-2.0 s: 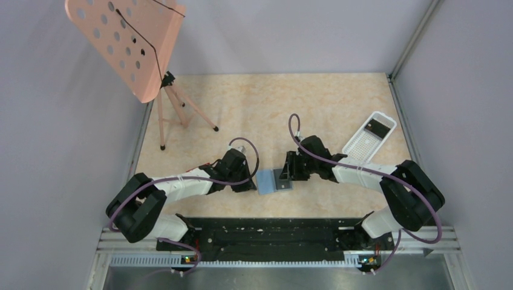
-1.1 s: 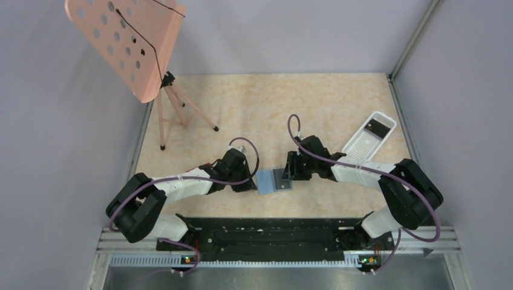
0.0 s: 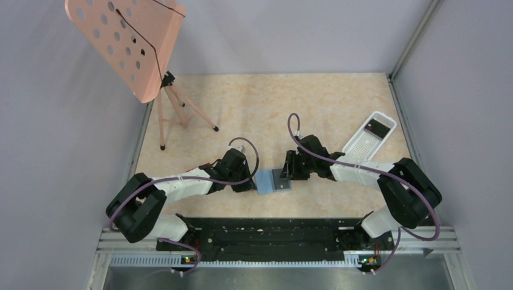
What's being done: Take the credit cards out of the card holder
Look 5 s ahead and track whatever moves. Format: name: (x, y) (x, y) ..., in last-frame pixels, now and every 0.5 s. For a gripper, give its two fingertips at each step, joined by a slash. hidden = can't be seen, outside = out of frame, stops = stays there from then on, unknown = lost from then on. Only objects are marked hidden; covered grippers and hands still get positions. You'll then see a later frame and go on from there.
black credit card: (282, 179) (281, 179) (281, 179) (280, 179) (280, 179) (277, 179) (274, 177) (266, 179) (262, 181) stops
robot's left gripper: (255, 188)/(256, 188) (255, 188)/(256, 188) (255, 188)/(256, 188) (255, 188)/(256, 188) (255, 188)/(256, 188) (255, 189)/(256, 189) (255, 188)/(256, 188) (245, 172)/(247, 171) (246, 174)/(248, 173) (254, 182)/(254, 182) (253, 186)/(253, 186)
robot's right gripper: (280, 178)/(287, 178) (279, 179)/(286, 179) (279, 180)/(286, 179) (281, 180)/(288, 180) (280, 181)/(287, 180) (274, 180)/(281, 179) (269, 177)/(275, 178) (262, 181)/(268, 181) (263, 184)/(269, 183) (269, 176)/(274, 176) (268, 180)/(273, 180)

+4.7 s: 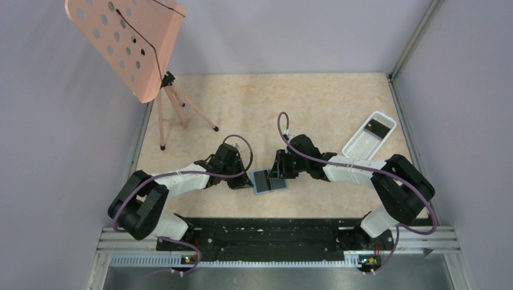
black credit card: (261, 181) (262, 181) (263, 181) (262, 181) (263, 181) (270, 178) (276, 172) (278, 170) hidden hidden hidden
robot's left gripper: (252, 185)/(253, 185) (253, 186)/(253, 186) (253, 186)/(253, 186) (253, 186)/(253, 186) (253, 186)/(253, 186) (252, 186)/(252, 186) (252, 171)/(259, 169) (264, 174)/(273, 178) (270, 175)/(282, 183) (272, 175)/(276, 178) (275, 178)/(275, 178)
robot's right gripper: (269, 177)/(274, 177) (267, 179)/(272, 179) (267, 180)/(272, 180) (265, 181)/(269, 181) (269, 180)/(269, 180) (277, 178)/(277, 178) (284, 171)/(284, 171) (284, 170)/(284, 170) (283, 169)/(283, 169) (282, 167)/(282, 167) (284, 162)/(287, 164)

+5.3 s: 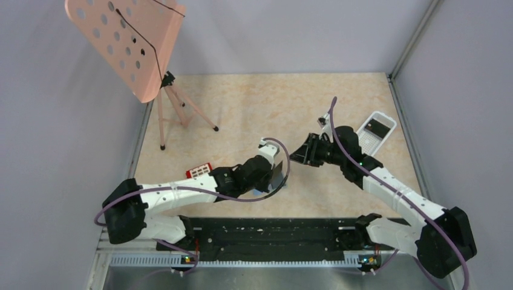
black credit card: (277, 172) (281, 180) (286, 183) (291, 182) (307, 154) (353, 134) (380, 127) stops
robot's left gripper: (271, 180)/(271, 180) (274, 188)/(274, 188) (279, 191)/(279, 191) (282, 190)/(282, 190) (267, 171)/(283, 181) (242, 153)/(263, 165) (233, 153)/(255, 165) stops
robot's right gripper: (289, 157)/(294, 158) (288, 169)/(294, 165) (293, 177)/(297, 174) (297, 181)/(297, 181) (310, 149)/(310, 149) (358, 137)/(358, 137) (388, 127)/(388, 127) (386, 133)/(386, 133) (385, 126)/(385, 126) (382, 127)/(383, 128) (387, 125)/(388, 128)

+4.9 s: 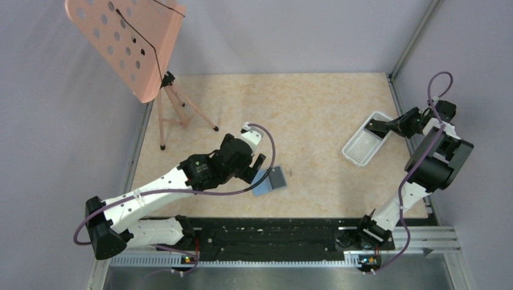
black credit card: (277, 178) (277, 178) (277, 178) (277, 178) (277, 178) (277, 178) (277, 178) (277, 178) (273, 178) (266, 178) (262, 179)
robot's left gripper: (233, 155)/(253, 168) (233, 155)/(253, 168) (233, 157)/(253, 168) (234, 169)/(253, 172) (252, 183)/(253, 183) (254, 186)/(254, 186) stops
robot's right gripper: (386, 125)/(388, 127) (390, 125)/(392, 129) (385, 117)/(387, 121) (321, 135)/(325, 137) (282, 174)/(286, 174) (279, 179)/(286, 180) (277, 179)/(284, 178) (278, 179)/(284, 178) (276, 180)/(282, 180) (266, 177)/(271, 177) (263, 179)/(267, 180)

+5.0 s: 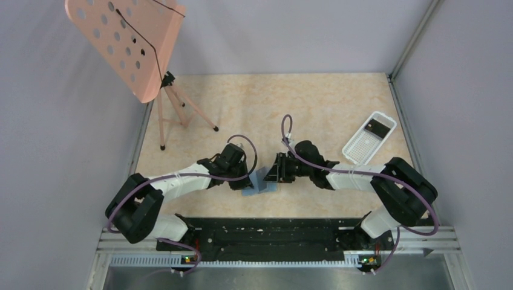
black credit card: (262, 179) (262, 179) (261, 181) (259, 181) (254, 180) (249, 181) (248, 182) (248, 182) (251, 182) (253, 183) (257, 182)
robot's left gripper: (253, 187)/(253, 187) (251, 186)/(251, 186) (241, 183)/(241, 183) (240, 186)/(240, 186) (239, 185)/(239, 185) (228, 173)/(228, 173) (232, 174)/(232, 174) (235, 185)/(239, 183) (243, 188)/(244, 188) stops
robot's right gripper: (263, 180)/(267, 180) (268, 179)/(268, 179) (268, 181)/(268, 181) (263, 181)/(264, 182) (251, 184)/(255, 184) (245, 185)/(250, 185) (247, 186)/(254, 186) (251, 183)/(258, 183) (254, 181)/(261, 181) (256, 183)/(260, 183) (264, 181)/(264, 181)

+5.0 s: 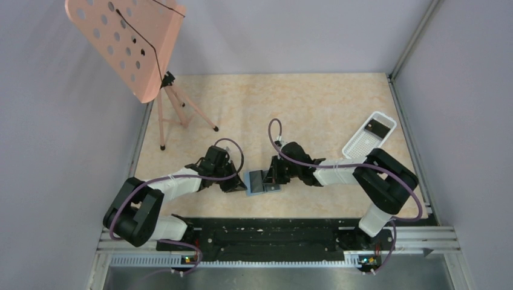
black credit card: (256, 182) (274, 175) (276, 171) (276, 167) (275, 164) (274, 163) (269, 166) (274, 180) (281, 192) (288, 195) (284, 173)
robot's left gripper: (246, 188)/(246, 188) (247, 188)/(247, 188) (258, 175)/(263, 176) (270, 173)/(276, 183) (270, 168)/(275, 178) (271, 171)/(271, 171) (262, 165)/(262, 165) (267, 180)/(267, 180) (274, 192)/(274, 192) (280, 193)/(280, 193) (274, 171)/(281, 178)
robot's right gripper: (263, 182)/(263, 182) (277, 175)/(277, 175) (283, 172)/(283, 172) (281, 168)/(281, 168) (281, 167)/(281, 167) (282, 164)/(284, 166) (292, 160)/(297, 159) (286, 170)/(289, 166) (280, 182)/(280, 177) (280, 189)/(279, 185) (277, 169)/(277, 169)

